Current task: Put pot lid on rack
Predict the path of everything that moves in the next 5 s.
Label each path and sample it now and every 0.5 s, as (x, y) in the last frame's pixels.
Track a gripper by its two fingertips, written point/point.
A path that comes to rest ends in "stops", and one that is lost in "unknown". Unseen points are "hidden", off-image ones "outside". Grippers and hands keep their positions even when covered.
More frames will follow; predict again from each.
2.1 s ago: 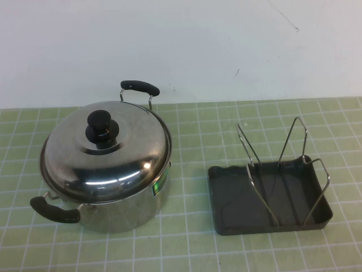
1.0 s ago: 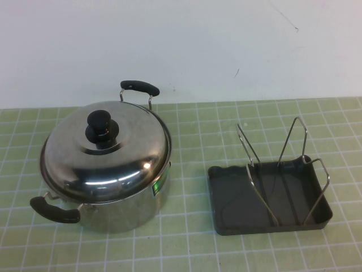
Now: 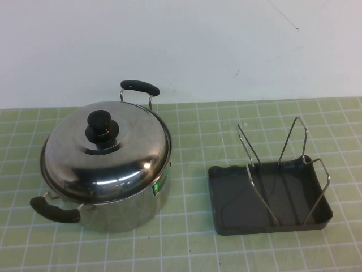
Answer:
steel pot lid with black knob: (106, 151) (106, 151) (106, 151) (105, 139) (104, 120) (113, 112) (159, 135) (202, 139) (200, 138) (213, 119) (234, 88)
robot's left gripper: outside (61, 103)/(100, 117) (91, 101)/(131, 107) (90, 108)/(124, 107) (95, 102)/(113, 101) (83, 58)/(101, 52) (135, 61)/(149, 57) (180, 86)/(193, 86) (176, 82)/(188, 81) (171, 76)/(183, 75) (146, 70)/(166, 69)
robot's right gripper: outside outside outside outside outside outside outside (335, 132)/(337, 137) (256, 112)/(260, 119) (218, 86)/(222, 89) (220, 91)/(220, 91)

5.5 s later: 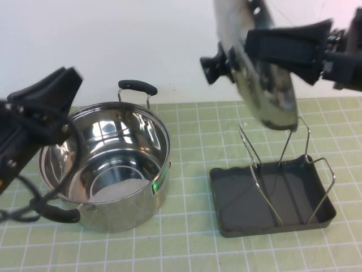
steel pot lid with black knob: (256, 57) (270, 122) (275, 145) (277, 150) (282, 153) (286, 155) stops
robot's left gripper: (70, 75)/(74, 75) (90, 115)/(90, 115) (93, 120)/(93, 120) (90, 130)/(90, 130) (2, 148)/(2, 149) outside (28, 258)/(29, 258) outside outside stops
robot's right gripper: (261, 35)/(262, 34) (256, 112)/(257, 112) (256, 113)/(264, 110) (262, 111)/(272, 107) (318, 70)/(327, 66) outside outside outside outside outside outside

